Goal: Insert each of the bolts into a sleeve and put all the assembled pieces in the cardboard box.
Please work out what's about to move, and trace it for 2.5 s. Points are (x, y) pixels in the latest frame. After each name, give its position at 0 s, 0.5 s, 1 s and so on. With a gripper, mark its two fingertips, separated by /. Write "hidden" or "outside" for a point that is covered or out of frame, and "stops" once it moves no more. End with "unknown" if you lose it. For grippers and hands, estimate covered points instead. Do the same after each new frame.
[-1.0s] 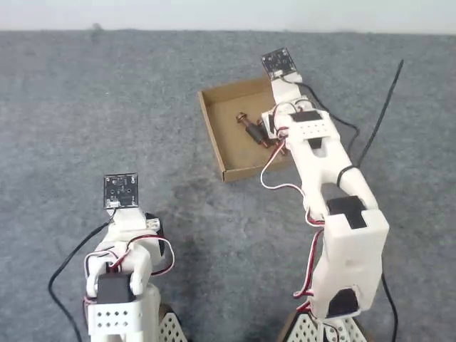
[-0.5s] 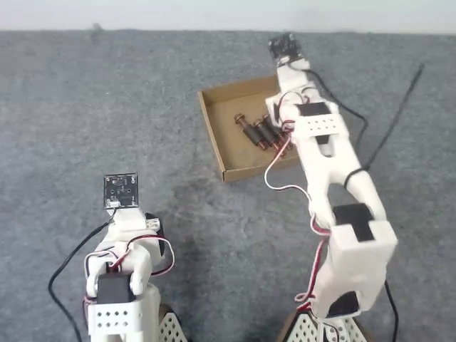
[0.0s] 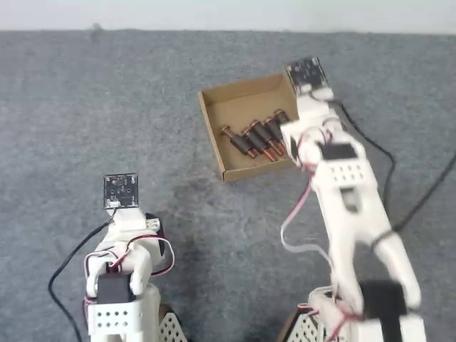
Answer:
right gripper: (291, 130)/(306, 126) (299, 171)/(315, 168) (303, 200)/(318, 196) (306, 230)/(321, 224) (307, 236)/(321, 230) (307, 237)/(321, 230)

